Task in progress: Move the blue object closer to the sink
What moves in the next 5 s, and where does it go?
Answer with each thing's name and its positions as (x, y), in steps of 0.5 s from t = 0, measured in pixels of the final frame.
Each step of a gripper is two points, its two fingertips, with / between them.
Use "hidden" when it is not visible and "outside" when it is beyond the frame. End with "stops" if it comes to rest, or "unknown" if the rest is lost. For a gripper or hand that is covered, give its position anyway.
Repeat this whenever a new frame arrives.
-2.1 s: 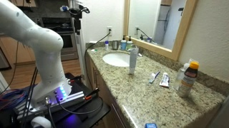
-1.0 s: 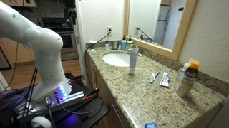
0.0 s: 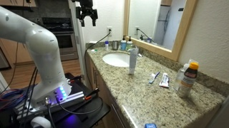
gripper: (84, 26)/(94, 26) (85, 26)/(95, 26) (99, 40)/(114, 39) (101, 45)/(117, 44) (118, 64)/(137, 62) (128, 75)/(150, 76) (132, 86)/(153, 87) (139, 100)/(161, 104) (138, 108)/(159, 116) (138, 109)/(159, 114) (140, 109)/(158, 107)

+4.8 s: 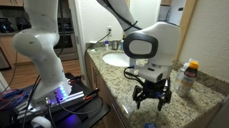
blue dental floss container: (151, 127) (151, 127) hidden hidden hidden (151, 127) (160, 127) (179, 124) (187, 98) (178, 71) (166, 44)
gripper: (139, 108)/(158, 109) (140, 110)/(158, 108) (142, 109)/(162, 111) outside outside outside outside outside (181, 102)/(199, 100) (174, 58)/(187, 53) (162, 49)/(173, 45)

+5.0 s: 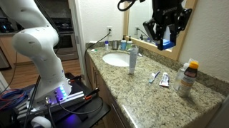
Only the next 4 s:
blue dental floss container: (166, 44) (156, 33) (153, 33) (155, 37) (152, 51) (151, 58) (147, 64) (153, 67) (153, 69)
gripper: (162, 49)/(173, 45) (151, 31)/(158, 29) (151, 35)/(157, 33) (153, 37)/(159, 36) (148, 53)/(154, 52) (149, 59)/(154, 59) (144, 65)/(149, 66) (150, 68)/(155, 69) (150, 69)/(155, 70)

